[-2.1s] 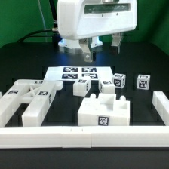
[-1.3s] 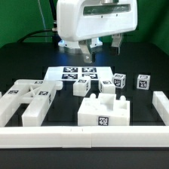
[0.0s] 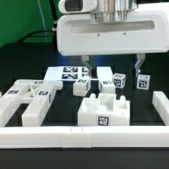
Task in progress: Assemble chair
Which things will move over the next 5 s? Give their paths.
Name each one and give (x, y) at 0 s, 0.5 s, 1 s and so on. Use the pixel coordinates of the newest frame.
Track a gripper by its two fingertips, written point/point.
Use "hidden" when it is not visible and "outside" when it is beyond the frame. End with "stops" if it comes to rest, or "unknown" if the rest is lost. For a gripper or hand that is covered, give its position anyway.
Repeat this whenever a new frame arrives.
white chair seat: (104, 111) (104, 111) (104, 111) (104, 111) (104, 111) (102, 111) (107, 112) (127, 116) (133, 117) (134, 117) (135, 117)
gripper: (95, 74)/(129, 74) (104, 99)/(138, 98) (105, 100)/(138, 100) (110, 113)/(142, 113) (119, 114)/(134, 114) (125, 114)/(127, 114) (126, 114)/(127, 114) (145, 119)/(147, 118) (152, 121)/(154, 121) (142, 118)/(155, 117) (121, 89)/(153, 86)

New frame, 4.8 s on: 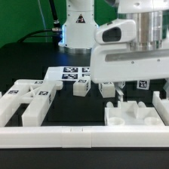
white chair leg: (107, 87) (107, 87) (107, 87) (107, 87) (107, 87) (107, 87) (107, 87) (107, 87) (107, 87) (110, 87) (115, 72)
gripper: (128, 102)/(159, 100) (120, 86)/(153, 83) (104, 82)/(133, 80) (96, 81)/(124, 79) (96, 80)/(123, 79) (96, 79)/(122, 78) (93, 83)/(119, 83) (95, 92)/(120, 91) (100, 92)/(116, 91) (106, 91)/(117, 91) (110, 76)/(122, 75)

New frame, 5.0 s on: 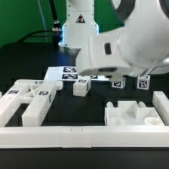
white chair leg: (115, 72) (116, 70) (118, 65) (122, 70) (135, 70) (144, 75) (150, 80) (156, 90) (161, 98) (162, 101) (160, 103)
gripper: (110, 76)/(122, 75) (110, 74)/(122, 73) (113, 66)/(126, 65) (117, 67)/(131, 66) (128, 61)/(142, 60) (134, 61)/(149, 61) (145, 66)/(162, 65) (148, 70)/(164, 70) (157, 84)/outside (157, 86)/outside (155, 88)/outside

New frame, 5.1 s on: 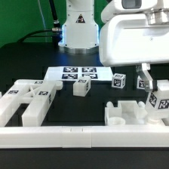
white chair seat: (135, 117) (136, 117) (138, 117) stops
white chair leg: (160, 103) (162, 104) (163, 104) (163, 105) (162, 105) (162, 105) (162, 105) (162, 105) (162, 105) (162, 105) (164, 106)
gripper: (155, 90)/outside (159, 92)/outside (158, 91)/outside (159, 91)/outside (147, 92)/outside (143, 79)/outside (141, 84)/outside (137, 80)/(167, 76) (140, 91)/outside (143, 96)/outside (155, 94)/outside

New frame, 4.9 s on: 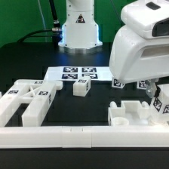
white chair seat: (138, 117) (138, 117) (140, 116) (141, 115) (142, 115) stops
white chair leg: (164, 106) (163, 106) (162, 104) (162, 103) (162, 103) (162, 102) (162, 102) (162, 102) (163, 104) (163, 104) (165, 104)
gripper: (153, 95)/outside (154, 93)/outside (157, 90)/outside (160, 89)/outside (166, 88)/outside outside (166, 82)/outside (160, 85)/outside (149, 92)/outside (142, 92)/outside (150, 91)/outside

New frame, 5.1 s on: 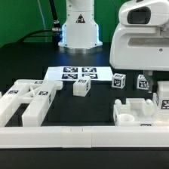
white chair leg: (165, 104) (165, 104) (163, 103) (162, 103) (166, 103) (166, 103) (165, 103) (165, 103) (165, 103) (166, 103) (162, 104)
gripper: (154, 91)/outside (159, 92)/outside (159, 89)/outside (160, 89)/outside outside outside (162, 87)/outside (156, 89)/outside (154, 92)/outside (162, 93)/outside (153, 94)/outside

